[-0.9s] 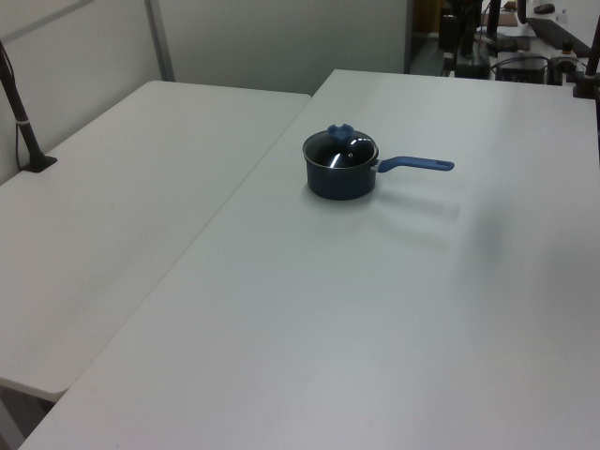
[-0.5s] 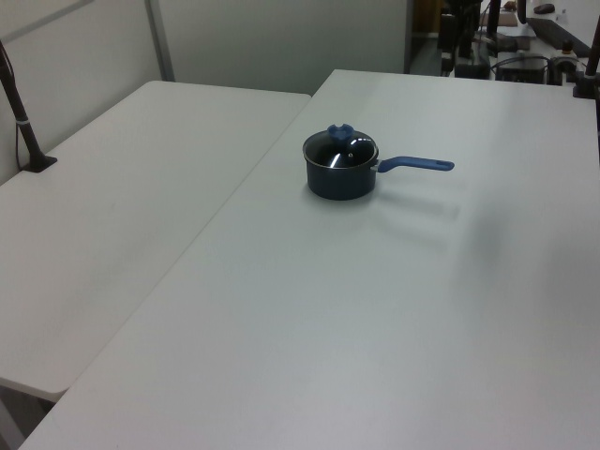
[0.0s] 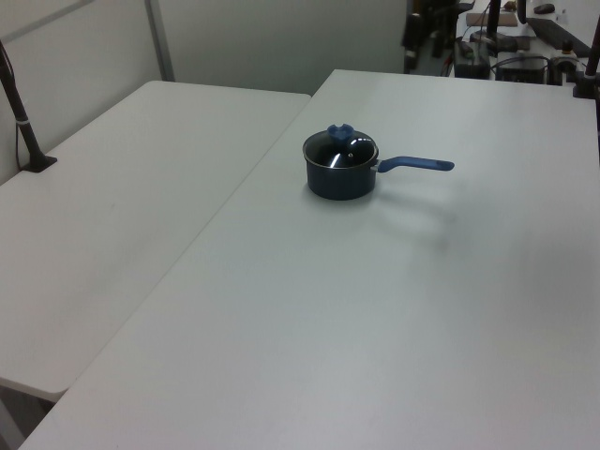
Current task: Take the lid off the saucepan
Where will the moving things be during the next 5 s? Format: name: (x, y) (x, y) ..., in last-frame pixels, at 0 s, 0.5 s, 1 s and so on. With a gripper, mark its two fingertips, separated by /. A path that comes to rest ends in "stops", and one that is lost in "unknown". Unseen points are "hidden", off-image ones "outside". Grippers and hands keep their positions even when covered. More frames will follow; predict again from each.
glass lid with blue knob: (340, 147) (340, 147) (340, 147) (340, 147) (340, 147) (341, 147) (344, 147) (347, 144) (340, 137) (326, 158) (323, 215)
gripper: (434, 59)/(410, 69) (402, 82)/(369, 87) (386, 113)/(351, 113) (370, 126)/(333, 124) (363, 131)/(326, 130) (360, 133)/(324, 132) (353, 134)/(328, 133) (353, 133)/(329, 132) (349, 124)/(326, 121) (331, 130)/(306, 125) (328, 203)/(300, 202)

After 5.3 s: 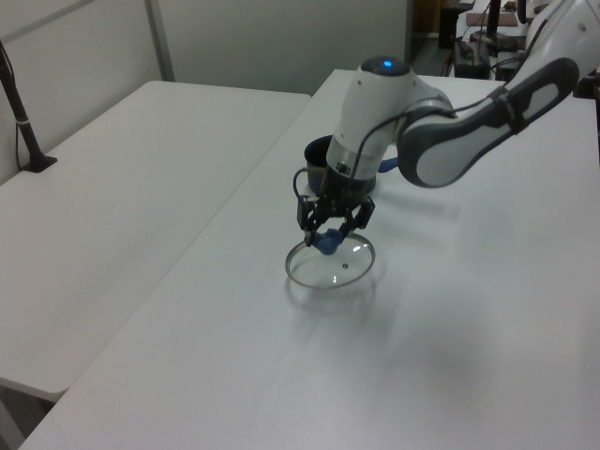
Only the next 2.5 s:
glass lid with blue knob: (330, 260) (347, 285) (344, 295) stops
gripper: (335, 241)/(307, 242) (360, 257)/(332, 258) (374, 272)/(346, 274) (373, 268)/(343, 270) (409, 213)/(370, 225) (445, 140)/(421, 163)

